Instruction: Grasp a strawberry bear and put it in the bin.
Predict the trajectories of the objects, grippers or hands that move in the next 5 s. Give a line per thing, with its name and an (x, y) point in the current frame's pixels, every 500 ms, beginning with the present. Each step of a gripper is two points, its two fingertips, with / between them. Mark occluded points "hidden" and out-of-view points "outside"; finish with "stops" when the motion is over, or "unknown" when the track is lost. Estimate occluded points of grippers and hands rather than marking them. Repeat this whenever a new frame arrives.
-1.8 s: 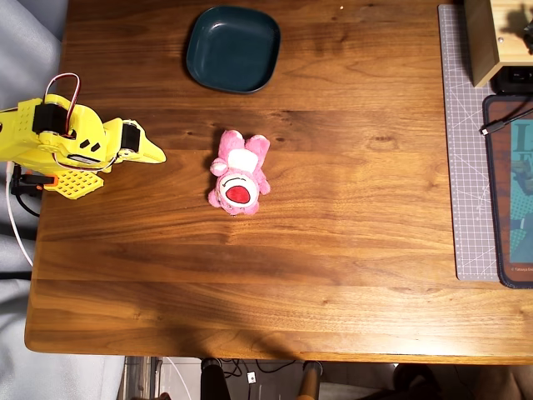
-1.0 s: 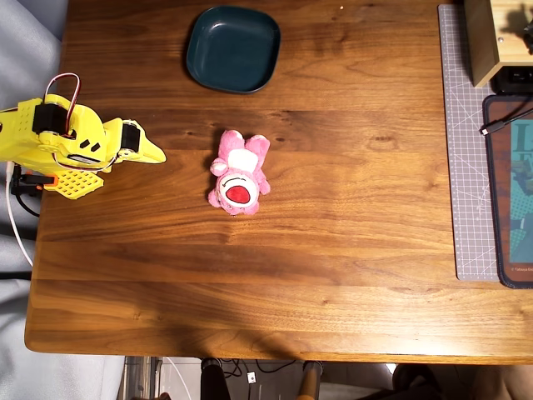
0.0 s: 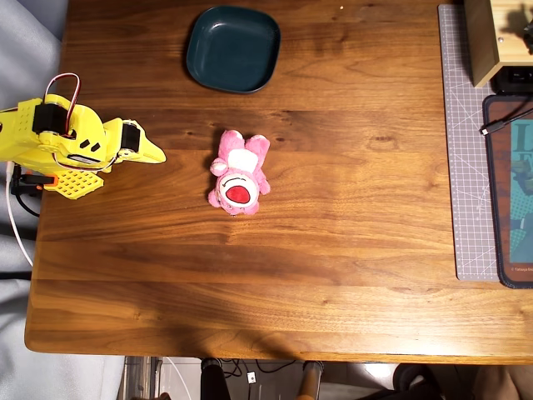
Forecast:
pink plush bear: (240, 173) (240, 173) (240, 173) (240, 173) (240, 173) (240, 173) (240, 173) (241, 173) (240, 173) (238, 168) (237, 135)
yellow robot gripper: (165, 158)/(161, 160) (167, 157)/(161, 160) (170, 155)/(160, 158) (182, 148)/(164, 156) (214, 155)/(187, 160) (245, 162)/(210, 165) (266, 162)/(218, 166) (268, 169)/(218, 170) (261, 175)/(217, 172) (254, 171)/(218, 168) (250, 134)/(217, 136)

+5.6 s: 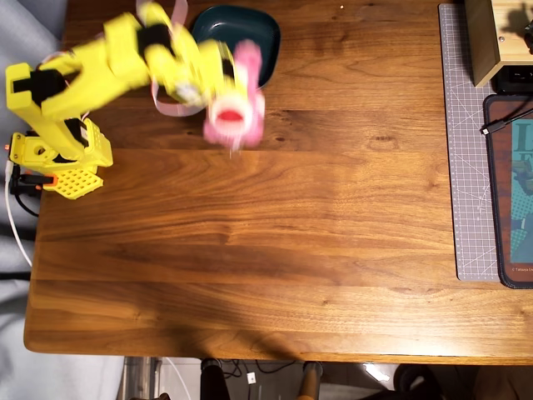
pink plush bear: (235, 96) (233, 60) (232, 25) (227, 34) (236, 36) (229, 45) (227, 49) stops
yellow robot gripper: (246, 89)/(216, 97) (243, 50)/(214, 63) (240, 10)/(213, 28) (236, 21)/(211, 38) (252, 10)/(222, 39) (233, 44)/(216, 59) (180, 97)/(172, 103) (165, 152)/(160, 154) (166, 162)/(162, 162) stops

